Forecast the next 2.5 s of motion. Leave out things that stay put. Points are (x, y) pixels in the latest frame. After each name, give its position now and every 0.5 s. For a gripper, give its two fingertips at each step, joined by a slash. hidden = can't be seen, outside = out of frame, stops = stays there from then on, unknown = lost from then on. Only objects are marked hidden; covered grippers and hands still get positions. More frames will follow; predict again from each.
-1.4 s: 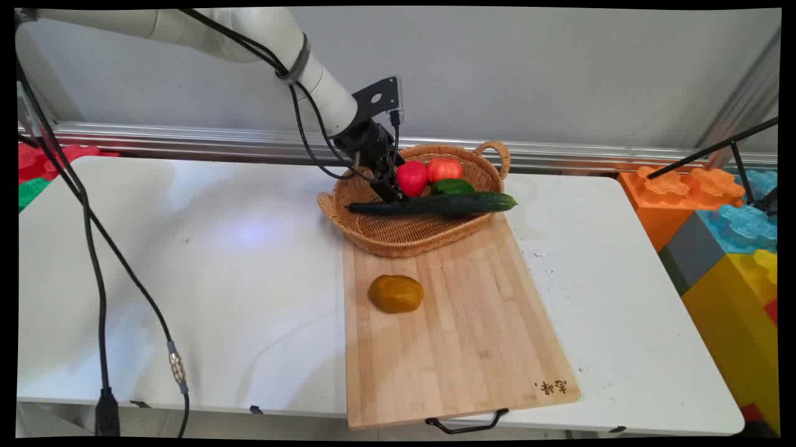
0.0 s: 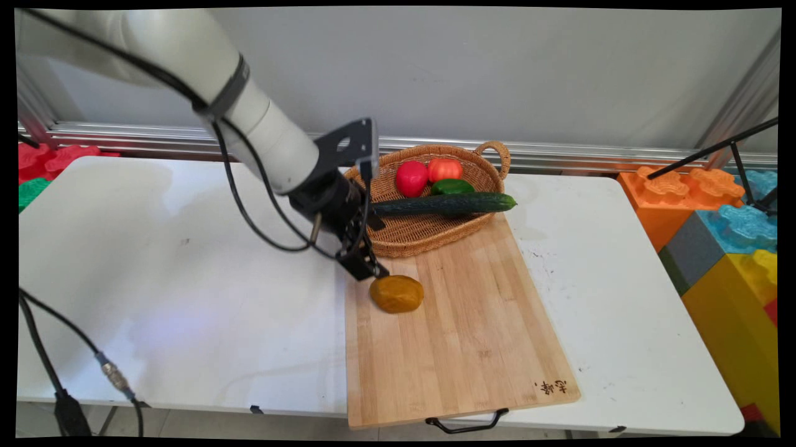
brown potato: (396, 293) (396, 293) (396, 293) (399, 291) (403, 237) (405, 199)
robot gripper: (384, 276)/(381, 226) (393, 296)/(390, 250) (401, 313)/(398, 271) (405, 306)/(400, 272) (409, 251)/(403, 220) (412, 212)/(405, 183)

